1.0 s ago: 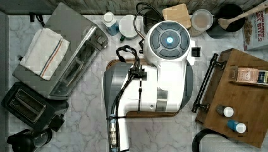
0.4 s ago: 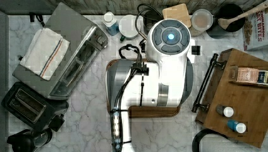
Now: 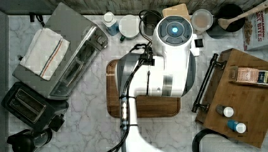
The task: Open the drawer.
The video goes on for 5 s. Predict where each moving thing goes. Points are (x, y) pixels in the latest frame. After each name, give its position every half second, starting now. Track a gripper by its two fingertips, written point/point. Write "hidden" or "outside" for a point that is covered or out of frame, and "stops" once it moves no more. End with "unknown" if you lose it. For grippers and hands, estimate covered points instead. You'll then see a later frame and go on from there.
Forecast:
gripper: (173, 67)/(155, 54) (192, 64)/(174, 54) (220, 70)/(202, 58) (226, 72)/(208, 61) (225, 75)/(207, 65) (218, 76)/(201, 68) (217, 79)/(199, 71) (215, 74)/(199, 66) (209, 82)/(193, 74) (206, 89)/(190, 81) (205, 88)/(191, 79)

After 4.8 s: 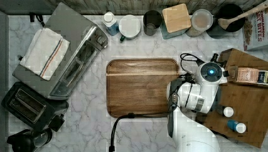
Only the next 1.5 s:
wooden drawer with black handle: (234, 95) (232, 94) (220, 89) (204, 83)
gripper: (205, 88)/(191, 79) (204, 88)/(191, 77) (193, 82)/(181, 70) (175, 72)/(163, 61)

